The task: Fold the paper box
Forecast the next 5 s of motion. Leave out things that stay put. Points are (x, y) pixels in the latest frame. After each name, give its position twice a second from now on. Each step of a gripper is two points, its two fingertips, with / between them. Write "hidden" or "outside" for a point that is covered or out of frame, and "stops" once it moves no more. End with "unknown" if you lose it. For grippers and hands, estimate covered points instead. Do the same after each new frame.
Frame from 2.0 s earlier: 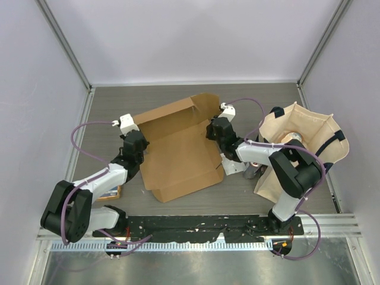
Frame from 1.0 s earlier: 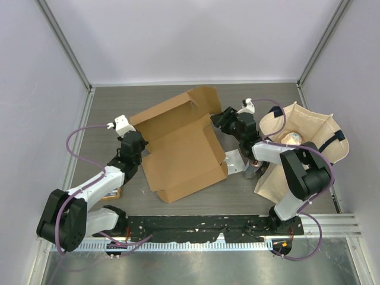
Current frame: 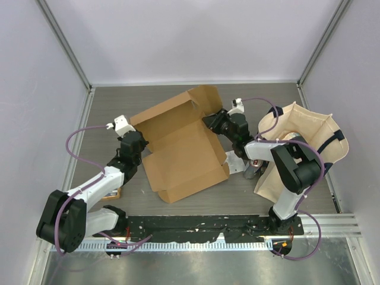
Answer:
brown cardboard box: (179, 144) (178, 148) (178, 149) (178, 146) (178, 148) stops
robot's right gripper: (203, 119)/(206, 120) (193, 120)/(199, 121) (190, 134)/(197, 133) (199, 132)/(211, 131) (221, 144)/(226, 145) (219, 138)/(231, 137) (217, 115)/(230, 112) (208, 117)/(208, 117) (200, 132)/(201, 132) (205, 132)/(208, 132) (218, 119)/(232, 116)

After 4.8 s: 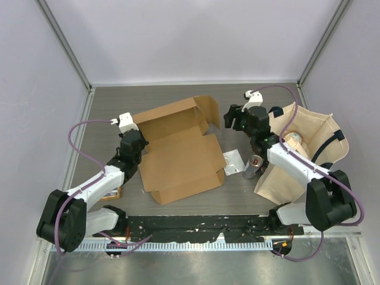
brown cardboard box: (176, 149) (176, 150) (175, 152) (170, 149) (162, 141) (159, 139) (156, 139) (160, 138) (165, 136) stops
robot's left gripper: (138, 131)/(139, 131) (139, 132)/(140, 132) (139, 133)/(139, 133) (133, 135)/(144, 130) (139, 144)/(151, 140) (185, 140)/(197, 143) (195, 136)/(206, 140) (200, 136)/(200, 136) (196, 134)/(196, 134) (191, 133)/(191, 133) (188, 131)/(188, 132)
robot's right gripper: (225, 116)/(239, 115) (215, 113)/(224, 110) (202, 120)/(203, 120) (206, 125)/(207, 125) (206, 127)/(206, 127) (204, 125)/(204, 125) (201, 126)/(201, 126) (197, 124)/(209, 124) (205, 115)/(220, 112) (196, 124)/(208, 117) (192, 121)/(202, 112)

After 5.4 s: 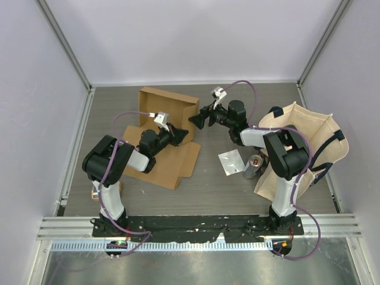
brown cardboard box: (163, 138) (163, 138) (162, 138) (162, 138) (162, 138) (160, 138) (159, 138) (158, 137) (157, 137) (170, 127) (171, 137)
robot's left gripper: (188, 131)/(188, 131) (188, 132)/(188, 132) (187, 132)/(187, 132) (187, 133)/(187, 133) (187, 133)/(187, 133) (179, 136)/(185, 137) (141, 128)/(157, 124) (118, 123)/(134, 117) (124, 110)/(133, 108) (133, 114)/(134, 113) (134, 119)/(135, 119)
robot's right gripper: (190, 118)/(200, 110) (184, 116)/(199, 111) (183, 117)/(200, 114) (180, 121)/(198, 115) (179, 116)/(197, 112) (180, 116)/(194, 113) (181, 115)/(193, 112) (179, 117)/(191, 113) (180, 116)/(192, 112) (179, 116)/(193, 111) (213, 99)/(230, 97)

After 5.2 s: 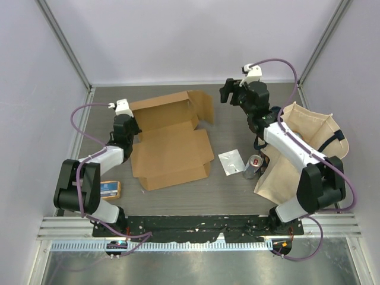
robot's left gripper: (134, 121)/(134, 121) (134, 122)/(135, 122) (135, 122)/(136, 122) (135, 122)/(136, 122) (136, 123)/(136, 123) (135, 123)/(136, 123) (135, 123)/(136, 123) (134, 124)/(134, 124) (136, 124)/(137, 124) (132, 126)/(145, 124) (129, 143)/(139, 134)
robot's right gripper: (221, 90)/(238, 89) (211, 105)/(223, 102) (198, 121)/(207, 114) (191, 123)/(201, 114) (186, 119)/(196, 110) (186, 114)/(191, 110) (188, 107)/(189, 107) (187, 111)/(188, 111) (188, 113)/(202, 107) (198, 124)/(213, 120) (206, 149)/(221, 149)

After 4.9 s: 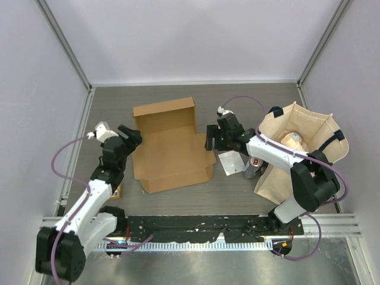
brown cardboard box: (171, 146) (170, 145) (168, 143) (167, 140) (165, 135) (160, 132) (139, 128) (157, 147) (170, 157) (175, 151) (176, 137)
orange and blue pack: (106, 190) hidden hidden hidden hidden hidden (107, 191) (109, 195) (110, 198) stops
robot's left gripper: (127, 141)/(138, 131) (165, 161)/(181, 158) (192, 169)/(204, 186) (185, 166)/(192, 184) (187, 166)/(188, 168) (185, 152)/(185, 152) (160, 108)/(160, 108) (154, 116)/(154, 115) (152, 117)/(152, 117) (136, 133)/(144, 113) (122, 139)/(140, 131)
robot's right gripper: (206, 146)/(221, 146) (211, 172)/(223, 171) (207, 168)/(208, 168) (206, 165)/(206, 165) (210, 146)/(221, 150) (237, 124)/(254, 126) (213, 149)/(229, 144) (197, 157)/(212, 147) (206, 150)/(209, 148) (212, 138)/(212, 137) (211, 120)/(211, 120)

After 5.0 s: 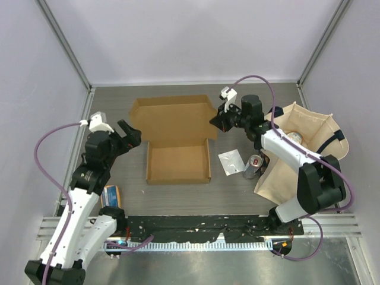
brown cardboard box: (176, 137) (175, 136) (175, 136) (175, 136) (171, 133) (163, 131) stops
robot's left gripper: (121, 140)/(139, 131) (122, 107)/(136, 105) (123, 105)/(137, 107) (134, 108)/(140, 109) (131, 106)/(131, 106) (123, 105)/(123, 105) stops
robot's right gripper: (211, 122)/(211, 121) (209, 118)/(209, 117) (209, 117)/(209, 117) (209, 118)/(209, 117) (230, 110)/(245, 111) (222, 151)/(237, 149) (223, 163)/(237, 160) (221, 159)/(233, 156) (221, 158)/(225, 157) (221, 156)/(227, 155) (227, 144)/(244, 144)

